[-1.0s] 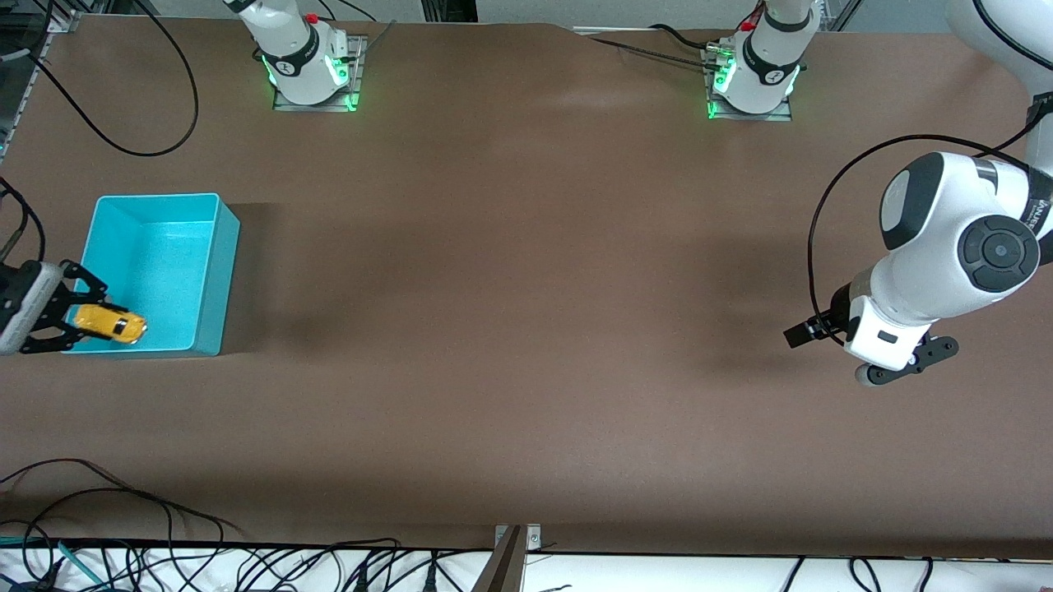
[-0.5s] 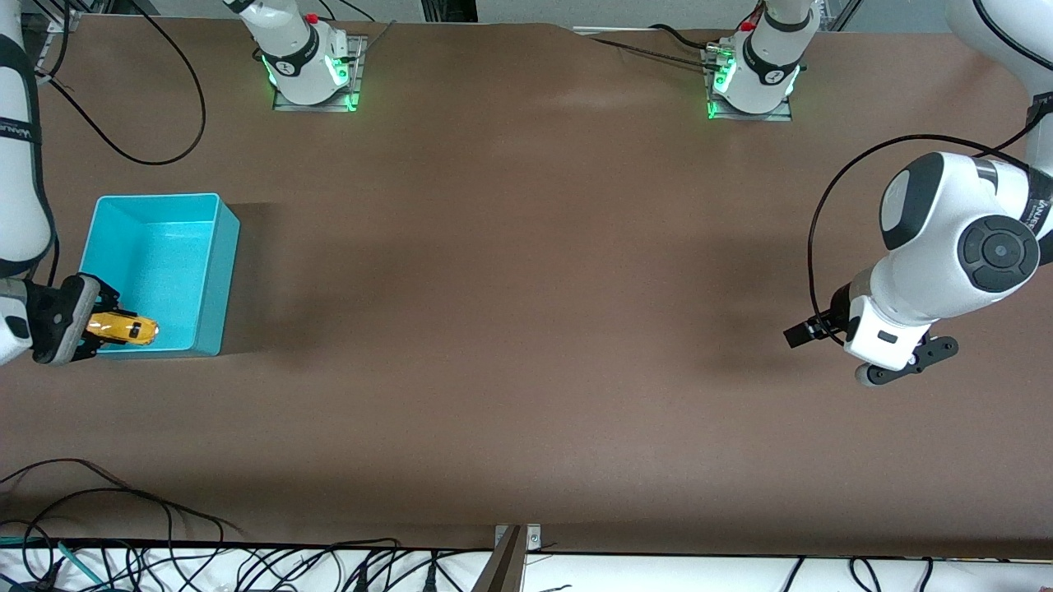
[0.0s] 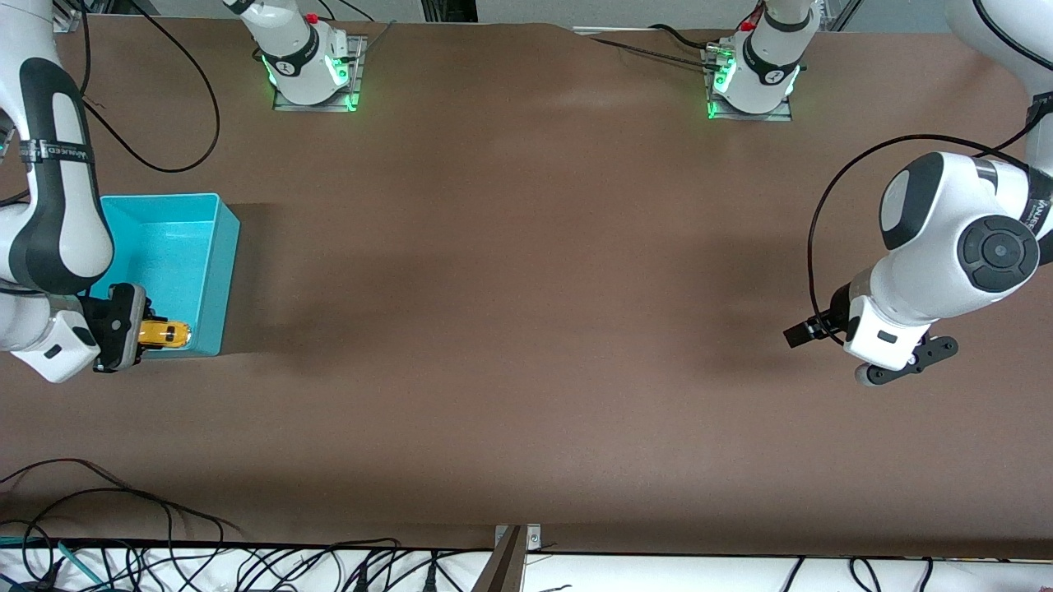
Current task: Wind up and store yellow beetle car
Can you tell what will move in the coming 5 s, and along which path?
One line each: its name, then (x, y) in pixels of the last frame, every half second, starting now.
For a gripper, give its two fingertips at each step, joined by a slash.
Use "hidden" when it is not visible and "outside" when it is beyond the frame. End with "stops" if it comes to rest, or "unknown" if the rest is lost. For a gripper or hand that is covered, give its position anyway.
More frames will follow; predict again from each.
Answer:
yellow beetle toy car: (156, 334) (155, 327) (160, 305) (166, 279) (168, 252) (180, 235) (178, 237) (181, 243) stops
robot's right gripper: (157, 345)/(161, 321) (155, 339)/(158, 315) (159, 319)/(161, 294) (172, 291)/(172, 269) (167, 265)/(162, 245) (184, 246)/(179, 228) (179, 247)/(174, 229) (185, 249)/(180, 226) (163, 264)/(160, 223) (123, 286)/(143, 240) (110, 266)/(156, 228)

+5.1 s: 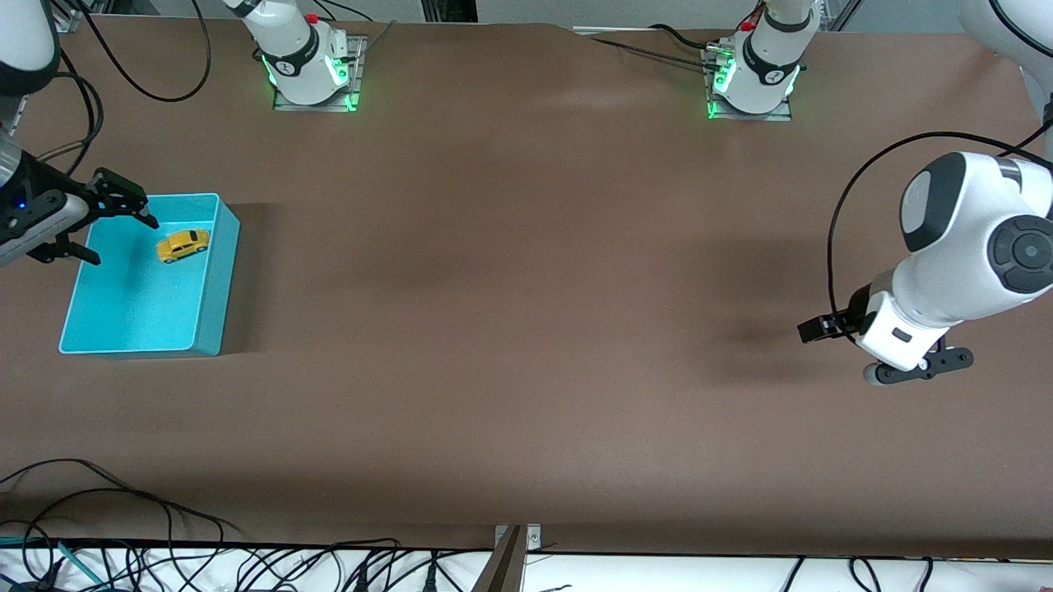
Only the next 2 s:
robot's left gripper: (804, 336)/(857, 325) (833, 321)/(889, 319) (871, 312)/(928, 313) stops
robot's right gripper: (102, 260)/(154, 226) (97, 216)/(164, 203) (78, 175)/(152, 169) (64, 169)/(141, 166) (100, 181)/(169, 174)

